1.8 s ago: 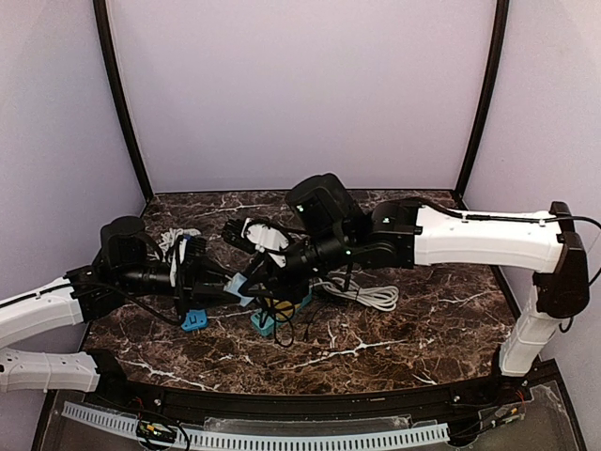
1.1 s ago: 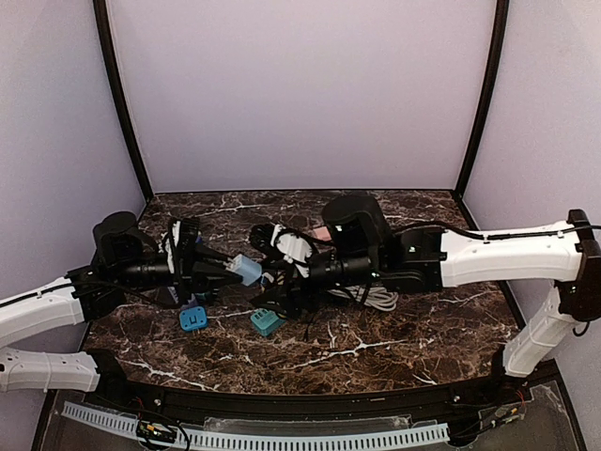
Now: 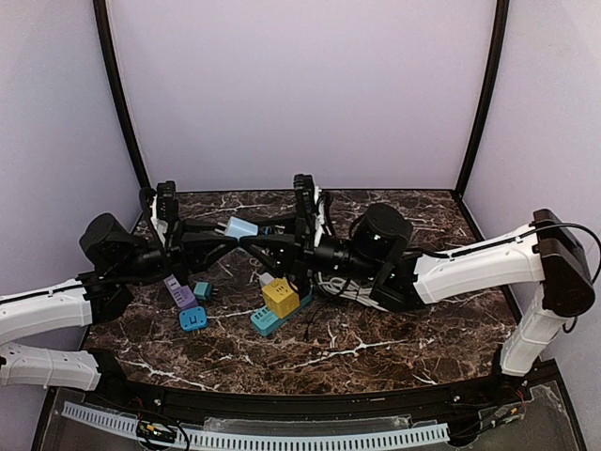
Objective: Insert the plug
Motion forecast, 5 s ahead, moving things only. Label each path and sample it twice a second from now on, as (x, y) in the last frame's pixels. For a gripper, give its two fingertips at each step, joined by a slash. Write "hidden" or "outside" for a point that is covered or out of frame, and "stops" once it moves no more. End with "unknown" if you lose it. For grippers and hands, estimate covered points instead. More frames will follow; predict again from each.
light blue charger plug: (241, 229) (244, 242) (292, 272) (326, 295) (329, 299) (324, 300) (314, 307) (305, 314) stops
yellow cube socket: (281, 297) (281, 297) (281, 297) (281, 297) (281, 298) (282, 300) (281, 305) stops
thin black cable: (300, 285) (302, 289) (335, 304) (356, 316) (357, 319) (354, 321) (348, 327) (342, 332) stops
left gripper: (229, 227)/(238, 242) (231, 221)/(238, 255) (253, 257)/(245, 302) (278, 279)/(258, 321) (297, 283)/(270, 311) (304, 288)/(272, 310) (301, 292)/(272, 314) stops
right gripper: (254, 225)/(241, 242) (257, 236)/(244, 249) (302, 266)/(294, 278) (333, 289)/(327, 301) (336, 293)/(330, 305) (331, 294)/(325, 307) (321, 301)/(315, 314) (312, 306)/(306, 320) stops

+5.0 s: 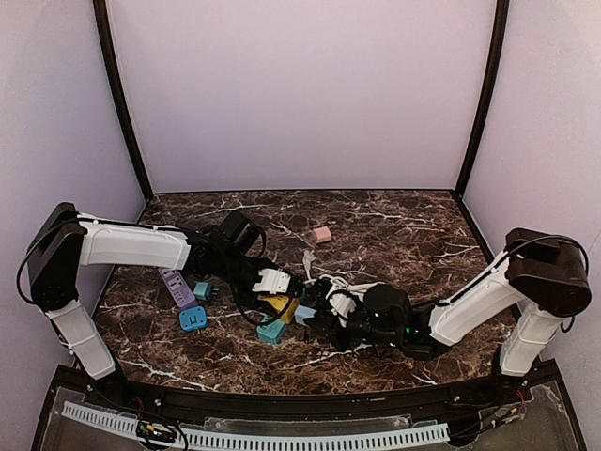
thin black cable: (342, 334) (342, 332) (342, 328) (343, 325) stops
left gripper: (300, 293)/(274, 316) (301, 291)/(276, 314) (301, 284)/(280, 313) (302, 283)/(283, 313) (304, 282)/(285, 313) (295, 286)/(271, 316) (244, 279)/(215, 313) (212, 295)/(172, 328) (215, 300)/(178, 333) (217, 302)/(183, 336) (217, 305)/(186, 337)
right gripper: (312, 309)/(306, 323) (314, 306)/(308, 320) (313, 303)/(306, 317) (315, 301)/(308, 315) (316, 300)/(309, 313) (327, 294)/(323, 316) (313, 288)/(306, 301) (301, 286)/(289, 296) (302, 290)/(288, 300) (302, 293)/(288, 304) (302, 294)/(287, 305)

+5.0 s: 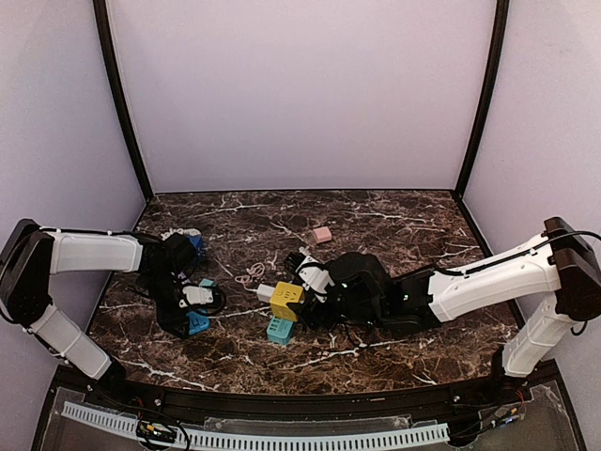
bright blue square adapter: (195, 321) (205, 301) (214, 282) (234, 253) (266, 213) (288, 191) (295, 192) (303, 203) (283, 203) (276, 204) (274, 202)
left gripper: (217, 305)/(186, 337) (223, 288)/(196, 316) (229, 271)/(206, 295) (243, 243)/(229, 266) (267, 201)/(268, 228) (278, 176)/(290, 205) (273, 173)/(289, 201) (263, 179)/(265, 189) (271, 192)/(269, 197) (271, 199)/(269, 205) (269, 201)/(267, 206)
right gripper: (302, 294)/(287, 305) (306, 287)/(296, 301) (309, 281)/(305, 297) (312, 258)/(307, 277) (314, 216)/(299, 236) (313, 192)/(295, 211) (309, 193)/(295, 206) (313, 203)/(307, 220) (292, 202)/(287, 217) (283, 203)/(279, 217) (281, 202)/(276, 216)

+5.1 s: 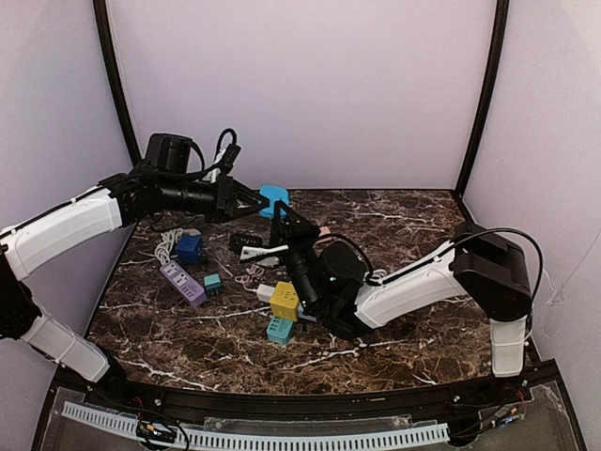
bright blue square adapter: (273, 201) (270, 237) (239, 220) (239, 220) (239, 221) (239, 223) (239, 232) (238, 234) (238, 234) (238, 233) (235, 238)
left gripper: (269, 200)/(267, 206) (263, 203)/(261, 209) (258, 216)/(253, 222) (247, 199)/(236, 208) (258, 215)/(243, 221) (258, 224)/(241, 229) (242, 242)/(236, 252) (250, 234)/(239, 241) (253, 231)/(240, 238) (249, 230)/(236, 239) (244, 238)/(232, 244)
right gripper: (281, 201)/(276, 215) (284, 206)/(276, 233) (308, 160)/(280, 210) (307, 199)/(325, 229) (303, 202)/(319, 222) (299, 204)/(318, 221) (308, 229)/(331, 246) (290, 238)/(313, 257) (286, 234)/(310, 256) (289, 237)/(313, 259) (294, 228)/(315, 251)

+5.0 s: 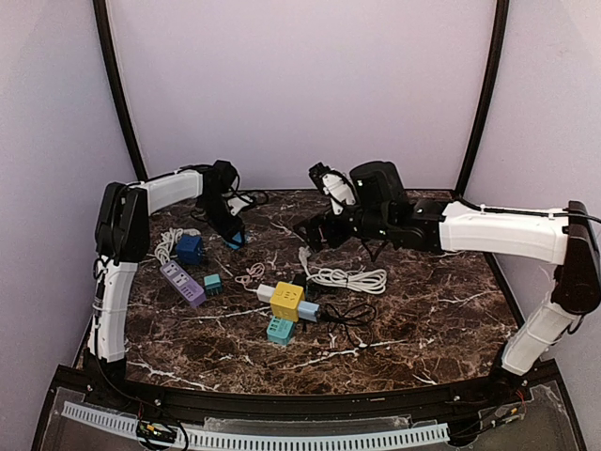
light blue charger plug: (308, 311) (308, 311) (308, 311) (308, 311) (308, 311) (308, 311) (309, 318) (308, 325) (304, 329) stops
bright blue square adapter: (235, 239) (254, 214) (262, 211) (270, 209) (324, 200) (367, 227) (378, 235) (375, 234) (365, 235) (359, 240) (354, 239)
black power adapter: (299, 283) (299, 283) (299, 283) (299, 283) (299, 283) (299, 283) (304, 287) (308, 292) stops
thin black cable: (345, 321) (345, 321) (345, 321) (345, 321) (345, 321) (345, 321) (345, 333) (344, 344) (340, 348) stops
left gripper: (244, 239)/(232, 244) (262, 214)/(249, 222) (271, 212)/(257, 222) (281, 211)/(265, 223) (291, 257)/(275, 265) (301, 282)/(282, 292) (308, 288)/(288, 299) (310, 289)/(289, 298) (296, 289)/(279, 298) (249, 319)/(246, 338) (274, 332)/(266, 349)
right gripper: (295, 227)/(316, 250) (307, 192)/(323, 212) (291, 198)/(301, 215) (276, 203)/(279, 219) (330, 196)/(324, 207) (373, 224)/(364, 233) (383, 232)/(374, 241) (381, 231)/(371, 240) (371, 232)/(363, 240) (365, 237)/(356, 246) (361, 235)/(352, 244)

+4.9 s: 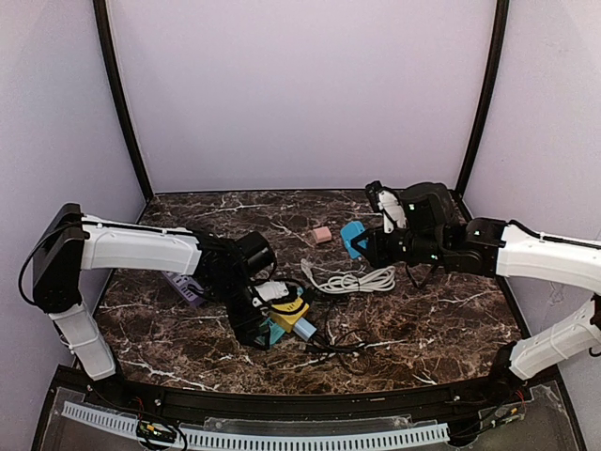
light blue charger plug: (304, 329) (296, 319) (285, 307) (276, 297) (277, 304) (276, 324) (279, 336) (280, 341) stops
bright blue square adapter: (354, 239) (349, 239) (339, 239) (330, 239) (328, 241) (321, 244) (315, 251) (303, 255) (282, 260) (273, 272) (271, 275)
yellow cube socket: (289, 311) (284, 303) (279, 291) (274, 282) (276, 288) (279, 304) (283, 315) (285, 319) stops
teal power strip: (283, 318) (282, 312) (279, 303) (277, 295) (279, 300) (282, 317) (286, 326) stops
white charger plug: hidden hidden hidden hidden hidden (282, 282) (288, 292) (290, 297) stops
black power adapter: (307, 296) (301, 290) (298, 284) (296, 279) (298, 286) (303, 307) (308, 320) (311, 325) stops
coiled white power cord: (354, 281) (355, 281) (358, 280) (360, 280) (361, 282) (363, 294) (369, 306) (372, 312) stops
thin black cable: (340, 348) (330, 343) (315, 337) (303, 332) (301, 339) (292, 364) (293, 374) stops
thin pinkish-white cable: hidden hidden hidden (275, 243) (278, 245) (286, 257) (296, 268) (300, 272) stops
left gripper: (271, 332)/(264, 349) (275, 323)/(266, 340) (264, 306)/(259, 323) (255, 292)/(254, 313) (257, 296)/(256, 315) (257, 307)/(255, 328) (250, 306)/(252, 325) (239, 290)/(245, 311) (250, 270)/(257, 301) (254, 268)/(261, 296) (258, 272)/(263, 287)
right gripper: (361, 235)/(352, 244) (355, 235)/(346, 244) (345, 235)/(337, 244) (336, 235)/(328, 244) (335, 238)/(326, 247) (331, 242)/(321, 251) (325, 248)/(316, 258) (314, 251)/(305, 262) (294, 255)/(286, 267) (285, 265)/(277, 277) (283, 268)/(275, 280)

